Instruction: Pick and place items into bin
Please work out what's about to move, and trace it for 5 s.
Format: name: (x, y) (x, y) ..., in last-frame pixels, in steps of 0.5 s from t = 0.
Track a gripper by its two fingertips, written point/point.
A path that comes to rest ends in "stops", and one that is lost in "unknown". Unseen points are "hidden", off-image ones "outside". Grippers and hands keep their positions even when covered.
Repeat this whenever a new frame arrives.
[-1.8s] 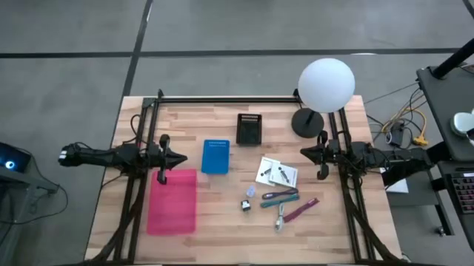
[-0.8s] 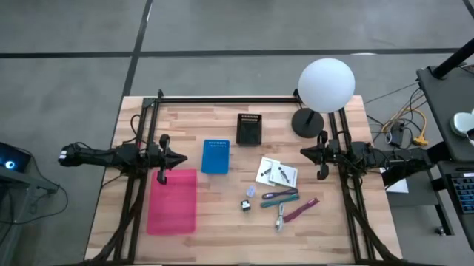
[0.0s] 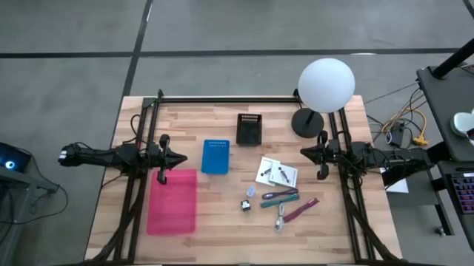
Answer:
left gripper: (187, 157)/(187, 159) (187, 157)/(187, 159) (187, 157)/(187, 159) (186, 154)/(186, 157) (178, 143)/(179, 145) (179, 134)/(177, 142) (179, 134)/(177, 141) (180, 135)/(178, 142) (182, 136)/(181, 143) stops
right gripper: (300, 150)/(300, 152) (300, 150)/(300, 152) (300, 150)/(300, 152) (301, 148)/(301, 150) (306, 140)/(305, 142) (309, 144)/(314, 151) (293, 153)/(294, 160) (280, 169)/(281, 175) (280, 172)/(283, 185) (277, 175)/(280, 188) (277, 177)/(280, 189)

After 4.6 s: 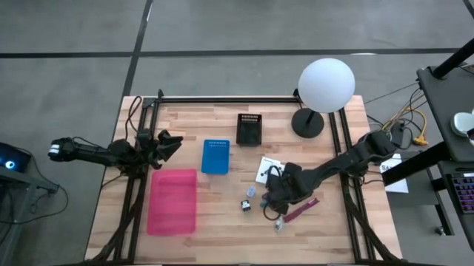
white booklet: (284, 175) (284, 175) (284, 175) (283, 173) (281, 172) (280, 171) (278, 175) (276, 178) (273, 180) (263, 179) (251, 177)
white booklet: (268, 171) (268, 171) (268, 171) (267, 170) (266, 169) (265, 169) (262, 172) (260, 174) stops
left gripper: (183, 137)/(181, 144) (183, 137)/(182, 144) (184, 137)/(182, 145) (184, 137)/(183, 145) (184, 137)/(183, 145) (184, 137)/(183, 145) (184, 137)/(183, 145) (184, 137)/(183, 145) (184, 138)/(183, 145) (186, 143)/(184, 151) (188, 148)/(186, 159)
right gripper: (276, 176)/(279, 188) (277, 177)/(280, 189) (278, 179)/(280, 190) (279, 177)/(281, 188) (279, 176)/(281, 186) (278, 175)/(280, 184) (277, 178)/(279, 185) (276, 181)/(277, 186) (274, 183)/(276, 187) (267, 183)/(268, 186) (257, 182)/(257, 185)

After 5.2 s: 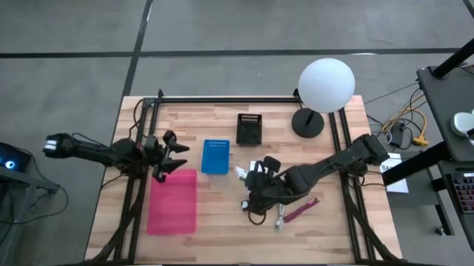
white booklet: (247, 177) (237, 174) (236, 176) (235, 178) (234, 179) (233, 181) (230, 173) (226, 165) (221, 158) (216, 151) (216, 151)
left gripper: (190, 149)/(187, 161) (208, 160)/(206, 176) (225, 169)/(221, 184) (229, 173)/(225, 185) (230, 175)/(227, 184) (230, 178)/(229, 183) (227, 170)/(226, 174) (224, 162)/(223, 166) (218, 157)/(218, 161) (213, 152)/(213, 156) (214, 153)/(214, 157)
right gripper: (253, 181)/(253, 184) (244, 178)/(243, 181) (242, 179)/(242, 182) (242, 180)/(241, 184) (242, 181)/(240, 185) (241, 182)/(240, 186) (245, 174)/(244, 184) (247, 168)/(247, 182) stops

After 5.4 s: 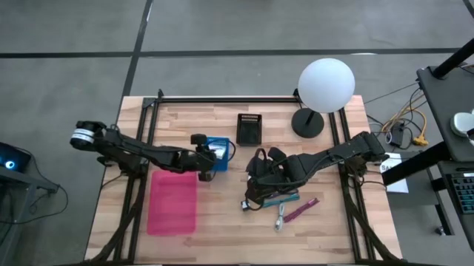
left gripper: (216, 154)/(216, 158) (218, 155)/(220, 168) (221, 155)/(219, 171) (217, 148)/(214, 164) (209, 140)/(211, 155) (210, 141)/(211, 156) stops
right gripper: (248, 167)/(248, 182) (248, 167)/(248, 182) (252, 169)/(250, 184) (255, 172)/(252, 188) (254, 172)/(252, 188) (254, 172)/(254, 187) (254, 171)/(253, 186) (254, 172)/(254, 186) (254, 173)/(254, 186) (255, 177)/(255, 186) (253, 180)/(253, 185)

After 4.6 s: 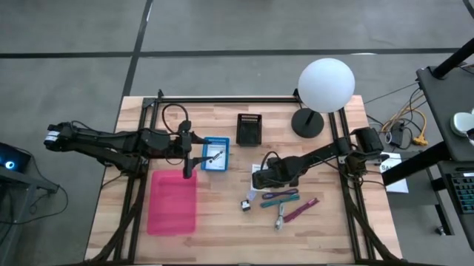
white booklet: (261, 178) (257, 181) (242, 163) (236, 151) (233, 141) (228, 150) (226, 157) (225, 158) (225, 155) (224, 150) (224, 148)
left gripper: (213, 143)/(213, 157) (213, 143)/(213, 157) (213, 143)/(213, 157) (216, 140)/(217, 153) (219, 137)/(222, 148) (219, 136)/(222, 148) (217, 145)/(220, 157) (217, 146)/(220, 157) (217, 143)/(220, 153) (216, 140)/(220, 149) (217, 139)/(219, 145)
right gripper: (256, 177)/(256, 185) (253, 181)/(253, 185) (241, 167)/(241, 171) (240, 156)/(240, 159) (242, 145)/(242, 148) (239, 150)/(239, 153) (238, 155)/(237, 158) (238, 156)/(237, 159) (237, 154)/(236, 156) (235, 151)/(234, 154) (235, 149)/(234, 154)

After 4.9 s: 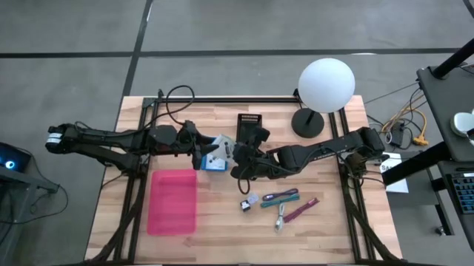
white booklet: (224, 149) (224, 148) (224, 147) (220, 144) (215, 143) (214, 144) (215, 145) (215, 147) stops
left gripper: (217, 138)/(219, 146) (216, 140)/(218, 145) (214, 139)/(216, 144) (213, 140)/(214, 144) (211, 143)/(212, 147) (212, 145)/(212, 149) (215, 147)/(216, 150) (216, 146)/(217, 155) (221, 147)/(215, 158) (223, 147)/(216, 159) (219, 144)/(220, 158)
right gripper: (235, 150)/(234, 153) (238, 145)/(234, 156) (243, 147)/(239, 159) (246, 149)/(242, 161) (247, 149)/(244, 162) (247, 149)/(244, 162) (247, 149)/(244, 162) (247, 149)/(244, 162) (247, 158)/(245, 171) (248, 174)/(247, 189) (250, 191)/(248, 207)

